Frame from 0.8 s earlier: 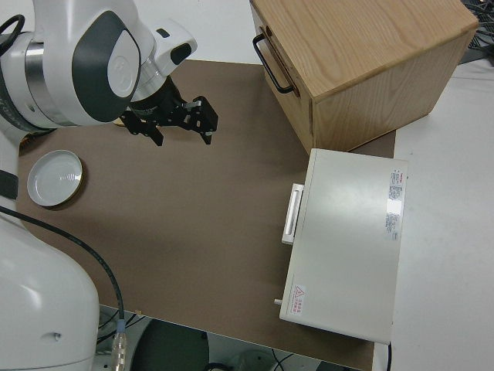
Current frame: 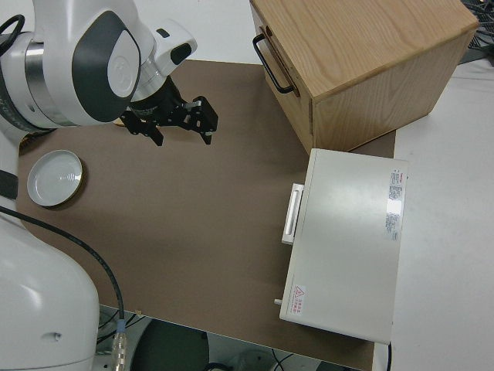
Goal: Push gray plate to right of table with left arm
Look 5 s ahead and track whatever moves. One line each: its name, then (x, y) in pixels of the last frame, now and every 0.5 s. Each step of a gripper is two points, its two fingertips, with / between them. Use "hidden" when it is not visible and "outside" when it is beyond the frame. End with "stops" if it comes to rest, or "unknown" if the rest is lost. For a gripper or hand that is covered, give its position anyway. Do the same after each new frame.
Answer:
gray plate: (55, 178) (55, 178) (55, 178) (55, 178) (55, 178) (55, 178) (55, 178) (60, 179) (65, 181) (73, 183) (95, 187)
left gripper: outside outside outside outside outside outside (34, 178)/(37, 176) (38, 181)/(40, 179) (42, 184)/(44, 182) (49, 187)/(51, 185) (70, 193)/(73, 190)

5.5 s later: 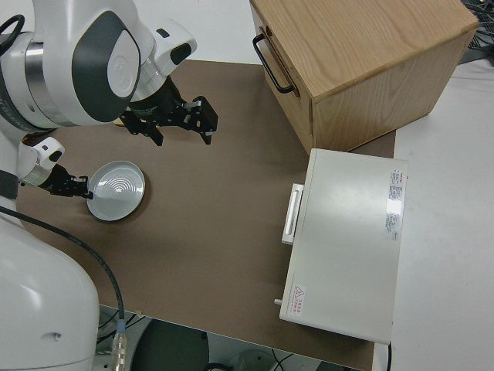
gray plate: (116, 191) (131, 196) (147, 200) (160, 204) stops
left gripper: (90, 199)/(93, 196) (105, 204)/(107, 201) (120, 209)/(122, 206) (134, 213)/(136, 210) (144, 211)/(147, 208) (96, 191)/(110, 188) (49, 170)/(73, 167) outside outside outside outside

